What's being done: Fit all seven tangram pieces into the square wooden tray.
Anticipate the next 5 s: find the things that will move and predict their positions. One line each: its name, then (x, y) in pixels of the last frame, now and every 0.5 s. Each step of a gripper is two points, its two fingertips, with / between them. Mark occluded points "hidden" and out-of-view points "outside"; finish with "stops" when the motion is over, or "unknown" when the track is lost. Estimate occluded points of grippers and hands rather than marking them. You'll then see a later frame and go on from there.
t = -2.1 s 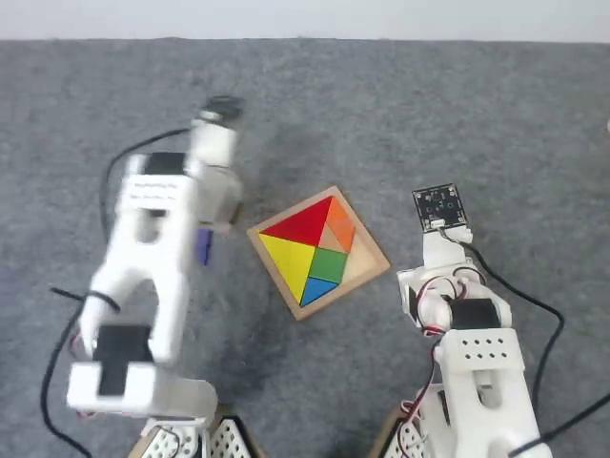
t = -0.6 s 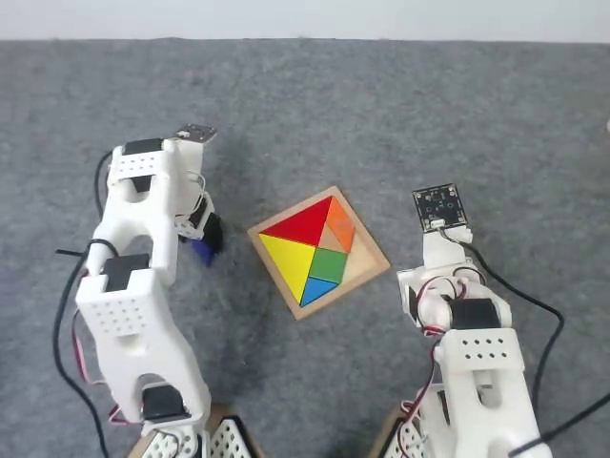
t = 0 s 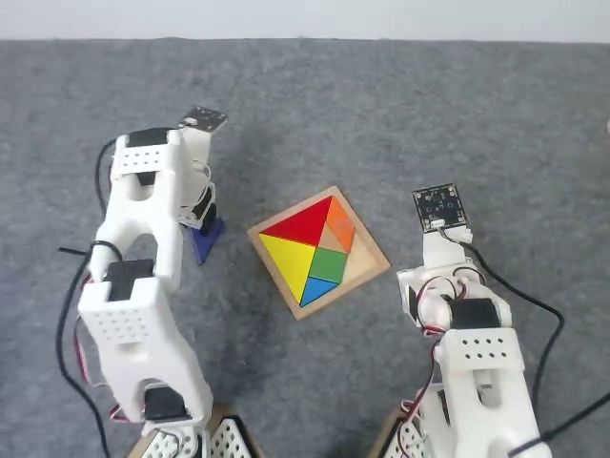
purple triangle tangram piece: (203, 237) (205, 239) (191, 237) (180, 236) hidden hidden (335, 246) (332, 242) (336, 245) (344, 254) (350, 256)
left gripper: (186, 229)/(207, 232) (188, 232)/(211, 238) (178, 232)/(199, 239) (190, 233)/(210, 240) (290, 231)/(310, 243) (329, 233)/(352, 248) (324, 232)/(347, 246) (311, 224)/(330, 234) (311, 224)/(326, 232) (315, 232)/(331, 242) (317, 241)/(332, 253)
right gripper: (416, 292)/(430, 289) (416, 292)/(430, 289) (416, 292)/(430, 289) (418, 292)/(433, 289) (432, 290)/(446, 288) (450, 287)/(465, 288) (462, 285)/(476, 287) (459, 285)/(473, 287) stops

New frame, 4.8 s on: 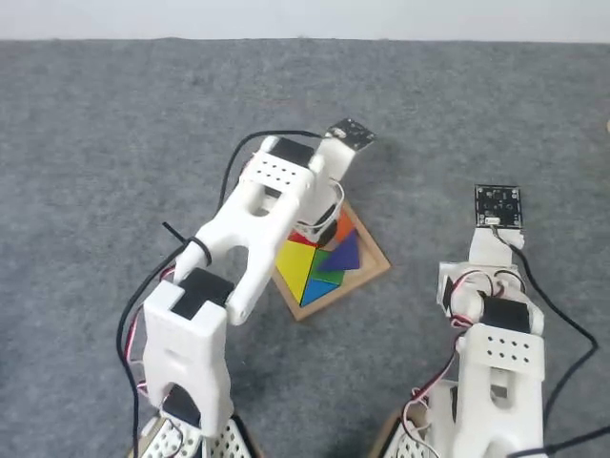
purple triangle tangram piece: (345, 255) (357, 259) stops
left gripper: (308, 232)/(324, 243) (330, 256)/(343, 267) (334, 249)/(349, 260) (333, 235)/(351, 245) (265, 214)/(291, 214) (203, 238)/(226, 232) (191, 263)/(209, 259) (195, 278)/(212, 276) (199, 293)/(214, 293) stops
right gripper: (457, 285)/(471, 286) (457, 285)/(471, 286) (453, 285)/(467, 286) (450, 285)/(464, 285) (433, 282)/(448, 280) (417, 285)/(432, 282) (417, 289)/(433, 286) (424, 291)/(439, 288) (430, 292)/(445, 290) stops

